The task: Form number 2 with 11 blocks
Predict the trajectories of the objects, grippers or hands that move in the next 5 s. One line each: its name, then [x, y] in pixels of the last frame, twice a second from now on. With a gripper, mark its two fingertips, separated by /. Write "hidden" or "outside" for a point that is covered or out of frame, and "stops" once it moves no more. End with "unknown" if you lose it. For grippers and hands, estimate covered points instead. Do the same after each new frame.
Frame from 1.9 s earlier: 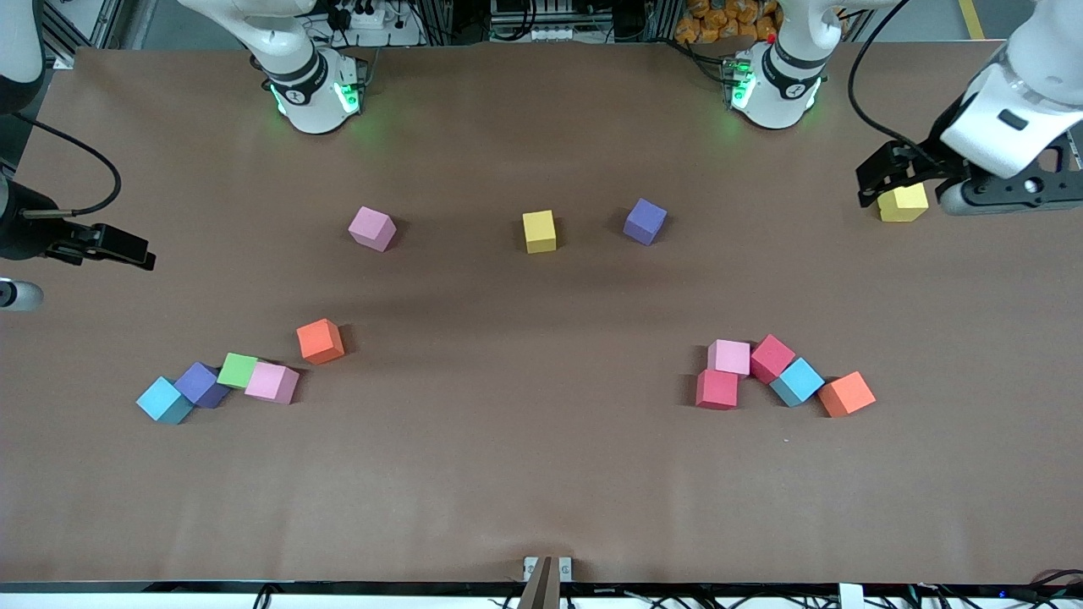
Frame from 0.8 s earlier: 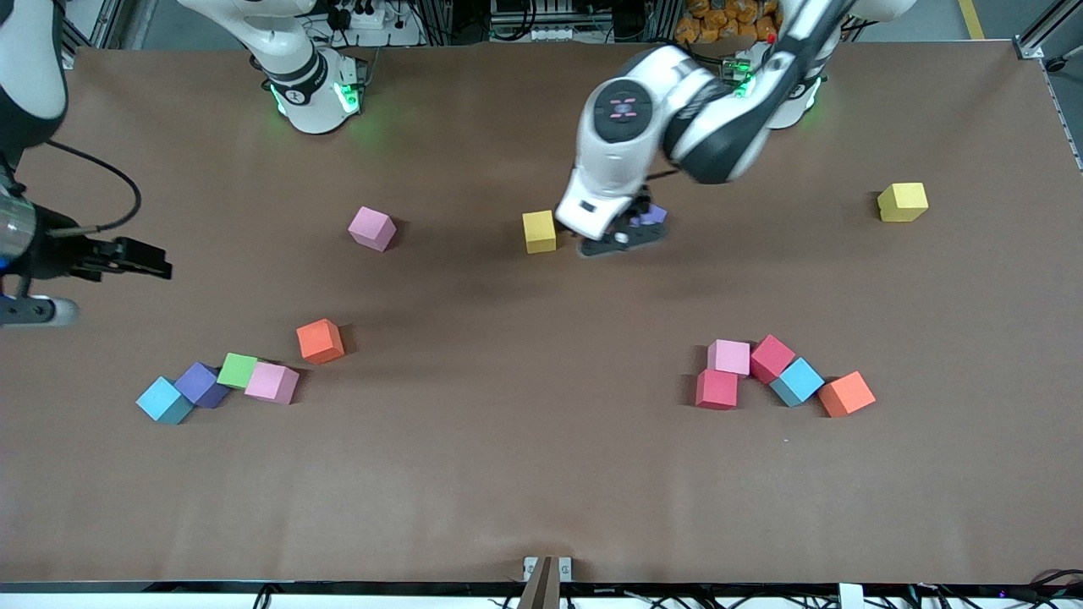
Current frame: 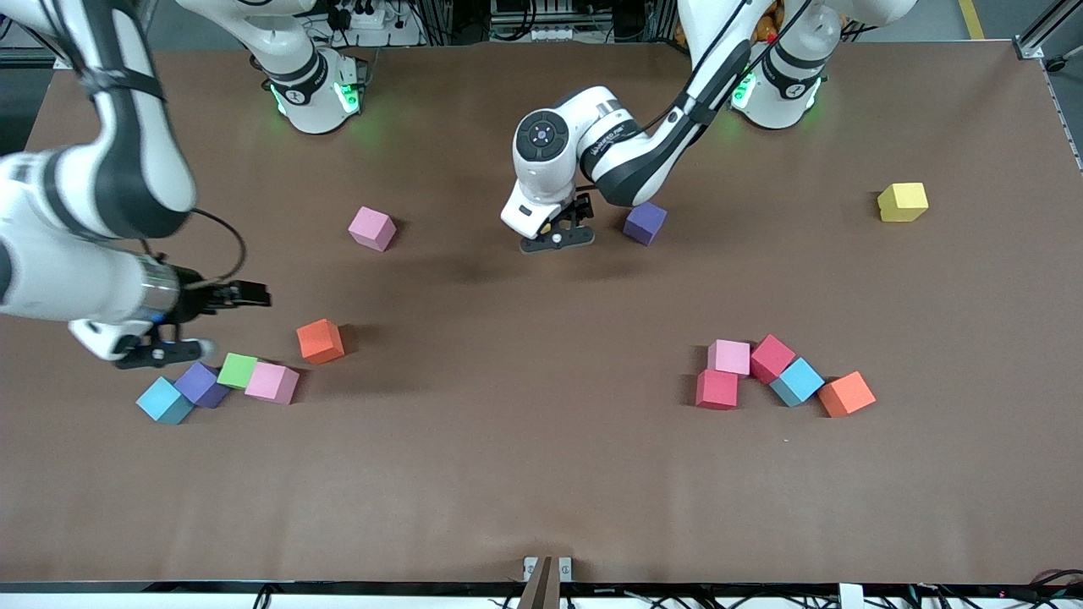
yellow block: hidden [540, 232] [540, 232] [540, 230] [539, 219] [538, 201] [536, 177] stops
orange block: [320, 342] [320, 342] [320, 342] [322, 344] [323, 345] [324, 346] [322, 347] [315, 343] [314, 329] [319, 324] [328, 319]
robot's left gripper: [530, 230]/[573, 222] [522, 233]/[566, 229] [518, 231]/[561, 228] [523, 231]/[564, 228] [530, 231]/[556, 228] [520, 195]/[543, 194] [523, 174]/[546, 173] [521, 169]/[544, 169] [520, 169]/[546, 169] [509, 172]/[549, 171] [531, 197]/[577, 192]
robot's right gripper: [217, 308]/[268, 301] [275, 321]/[321, 312] [290, 342]/[334, 331] [298, 351]/[340, 339] [302, 349]/[343, 338] [309, 350]/[340, 340] [309, 355]/[334, 346] [302, 351]/[329, 340] [300, 335]/[328, 323] [303, 331]/[330, 319] [310, 329]/[337, 316]

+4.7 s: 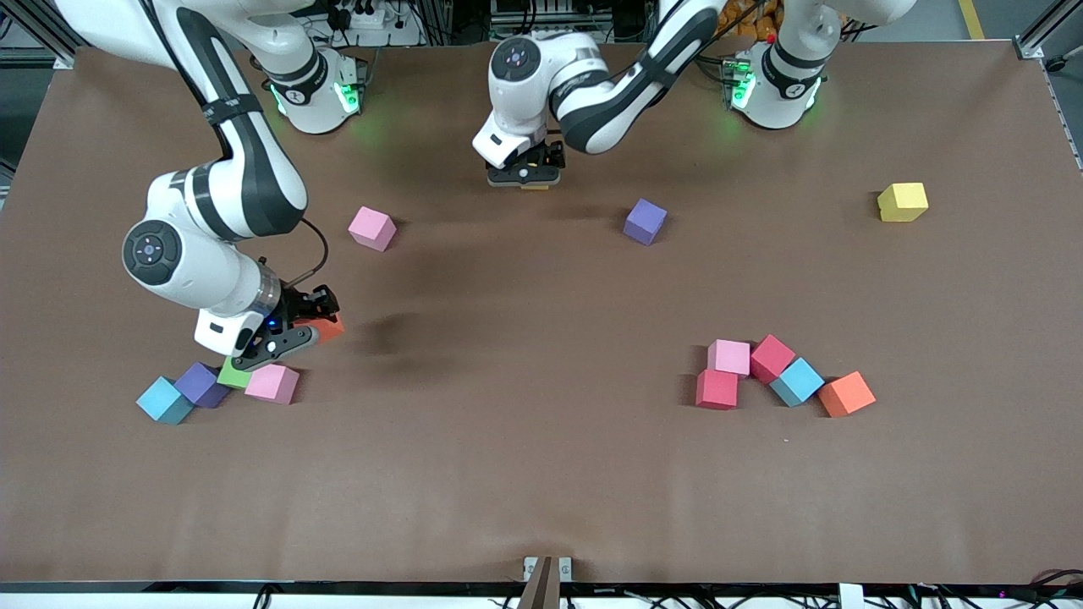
orange block: [322, 323] [335, 315] [403, 270] hidden [471, 240] [486, 213] [496, 195] [502, 184] [509, 173] stops
robot's left gripper: [504, 174]/[547, 173] [560, 215]/[608, 212] [653, 250]/[700, 258] [664, 239]/[709, 250] [665, 238]/[710, 250] [662, 236]/[706, 248] stops
robot's right gripper: [305, 330]/[332, 318] [317, 325]/[344, 312] [392, 292]/[414, 272] [446, 269]/[458, 245] [470, 248]/[477, 225] [484, 221]/[489, 199] [499, 197]/[504, 176] [505, 188]/[510, 167] [509, 181]/[514, 160] [513, 180]/[518, 159] [510, 184]/[518, 150]

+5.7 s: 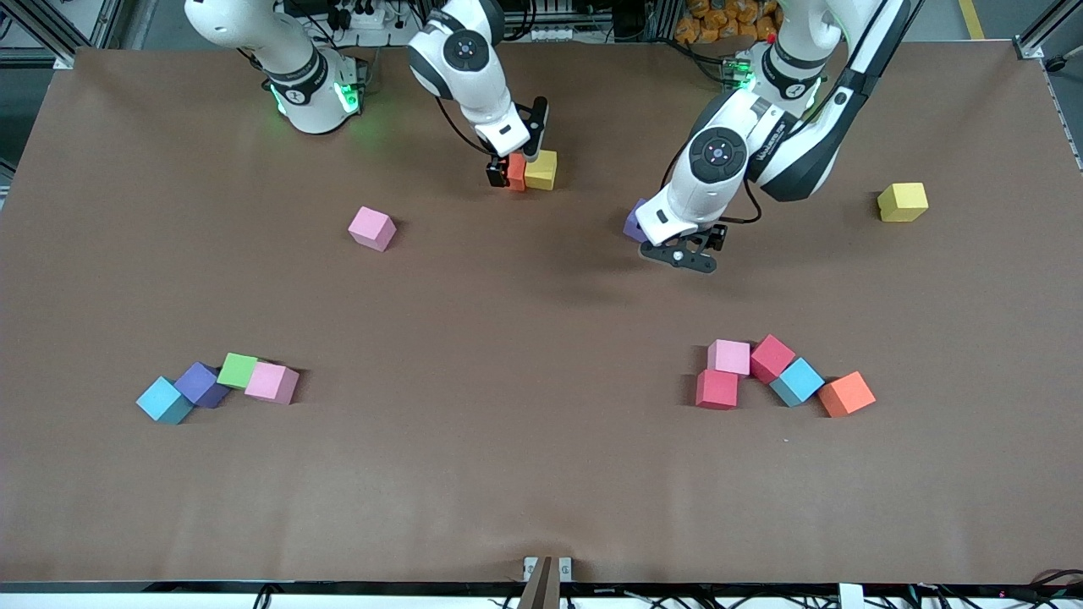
pink block: [272, 382] [272, 382] [272, 382] [272, 382] [272, 382] [272, 382] [272, 382] [272, 382] [273, 382] [278, 381] [295, 378]
robot's left gripper: [653, 236]/[697, 248] [652, 236]/[697, 248] [651, 238]/[697, 249] [646, 234]/[691, 246] [629, 217]/[672, 232] [626, 206]/[667, 222] [623, 201]/[662, 217] [623, 203]/[661, 220] [624, 207]/[662, 224] [624, 213]/[657, 228] [624, 220]/[651, 223]
robot's right gripper: [506, 183]/[514, 147] [490, 189]/[502, 150] [420, 241]/[448, 202] [270, 297]/[313, 264] [214, 336]/[259, 311] [225, 375]/[256, 334] [252, 399]/[270, 354] [260, 402]/[277, 358] [265, 400]/[282, 357] [269, 395]/[283, 362] [290, 393]/[300, 364]

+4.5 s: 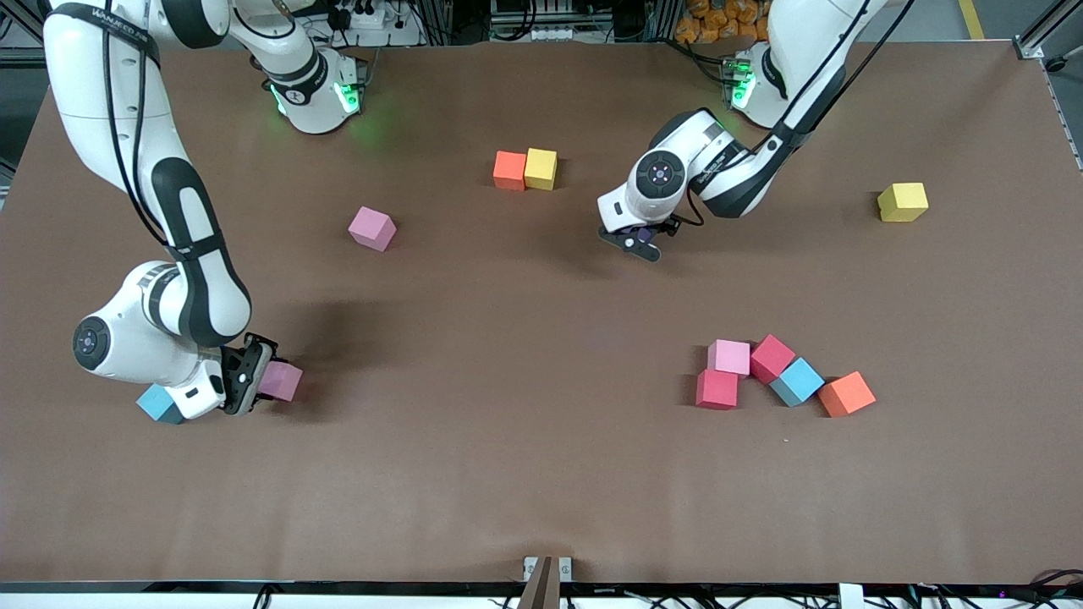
purple block: [643, 223] hidden hidden [601, 200] [588, 192] [577, 181] [574, 179] stops
pink block: [277, 381] [293, 379] [326, 372] [347, 362] [365, 351] [383, 337] [389, 333] [394, 329] [403, 325] [422, 314] [449, 289]
robot's left gripper: [624, 213]/[658, 228] [624, 220]/[651, 223] [612, 213]/[636, 200] [592, 209]/[602, 184] [585, 211]/[589, 185] [575, 199]/[577, 174] [575, 198]/[577, 174] [568, 193]/[570, 169] [565, 190]/[568, 165] [565, 190]/[567, 160] [564, 193]/[569, 156]
robot's right gripper: [269, 396]/[283, 362] [288, 393]/[298, 364] [322, 385]/[332, 356] [340, 372]/[353, 344] [358, 359]/[374, 333] [372, 345]/[391, 320] [379, 335]/[400, 311] [379, 334]/[401, 311] [386, 330]/[408, 307] [406, 316]/[431, 297] [429, 293]/[457, 280]

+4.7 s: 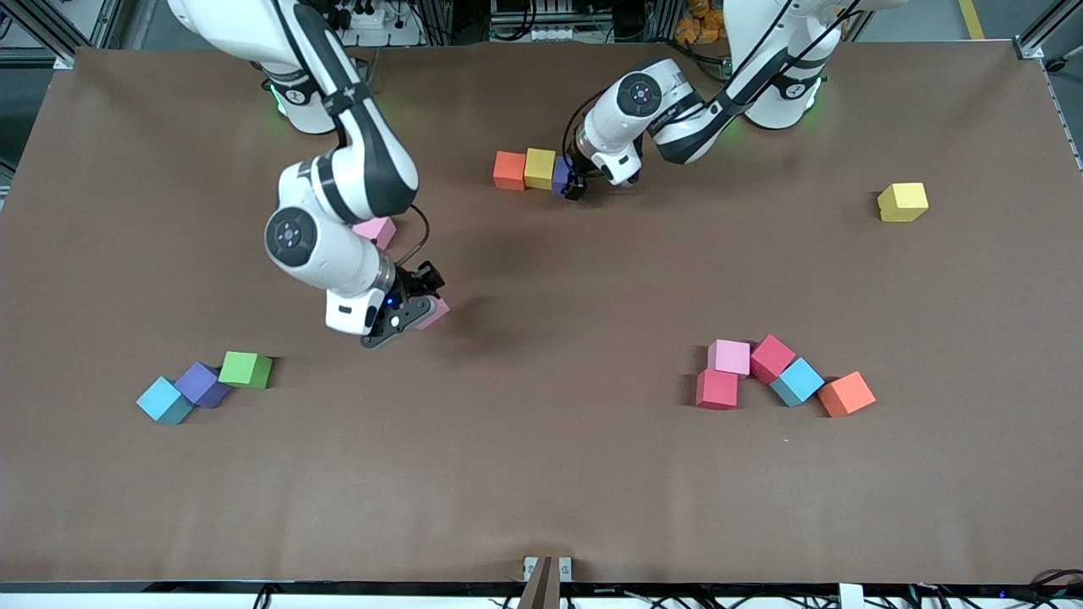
pink block: [428, 310] [460, 279] [489, 249] [509, 232] [533, 218] [551, 215] [558, 215] [563, 209] stops
robot's left gripper: [565, 192]/[569, 155] [565, 194]/[570, 157] [564, 185]/[573, 149] [585, 211]/[603, 174] [614, 257]/[647, 228] [648, 309]/[693, 293] [683, 344]/[734, 340] [692, 362]/[742, 366] [701, 380]/[751, 389] [696, 383]/[744, 394] [698, 391]/[745, 401]
robot's right gripper: [410, 313]/[436, 296] [440, 281]/[469, 270] [476, 248]/[505, 242] [494, 230]/[524, 228] [522, 213]/[550, 215] [540, 211]/[568, 214] [546, 211]/[573, 214] [552, 205]/[579, 208] [553, 202]/[579, 205] [547, 197]/[587, 202] [549, 200]/[590, 205]

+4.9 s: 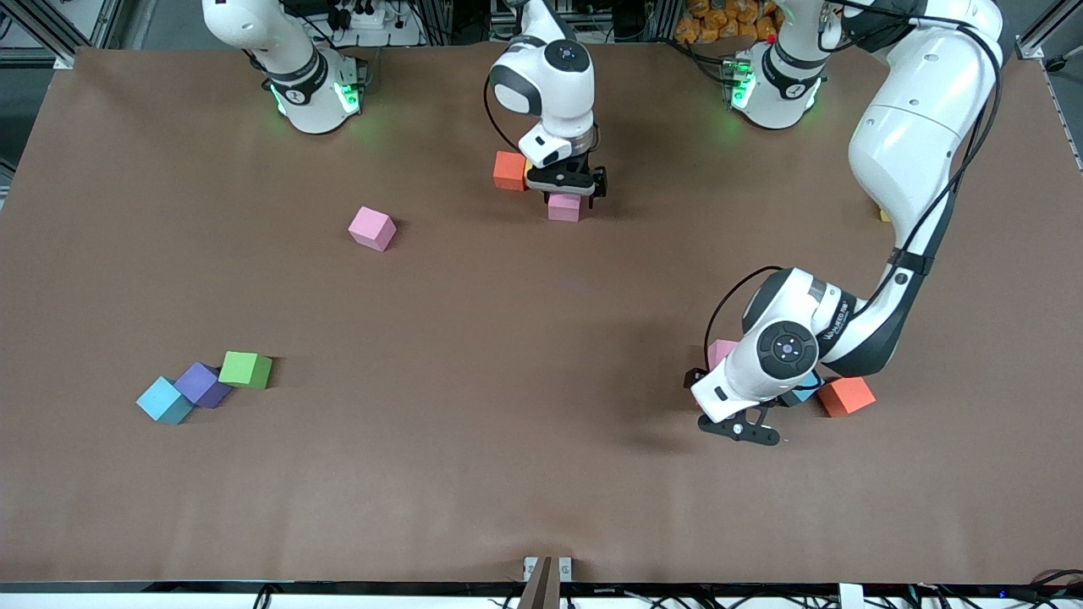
crimson block: hidden hidden hidden hidden hidden hidden [584, 285] [573, 258] [569, 246] [566, 241] [565, 238]
pink block: [372, 228] [372, 228] [372, 228] hidden hidden hidden [374, 233] [376, 233] [377, 233] [382, 242] [407, 247]
robot's left gripper: [698, 390]/[746, 400] [696, 392]/[743, 402] [696, 392]/[727, 399] [697, 395]/[723, 401] [641, 377]/[667, 377] [589, 333]/[614, 327] [565, 280]/[590, 275] [553, 258]/[578, 255] [555, 252]/[578, 250] [549, 242]/[572, 240] [551, 240]/[575, 239]
robot's right gripper: [549, 200]/[590, 205] [538, 217]/[581, 219] [460, 271]/[508, 265] [373, 300]/[419, 278] [369, 265]/[405, 233] [374, 253]/[404, 220] [366, 250]/[393, 217] [364, 245]/[391, 214] [364, 244]/[388, 216] [372, 247]/[387, 228] [393, 258]/[410, 239]

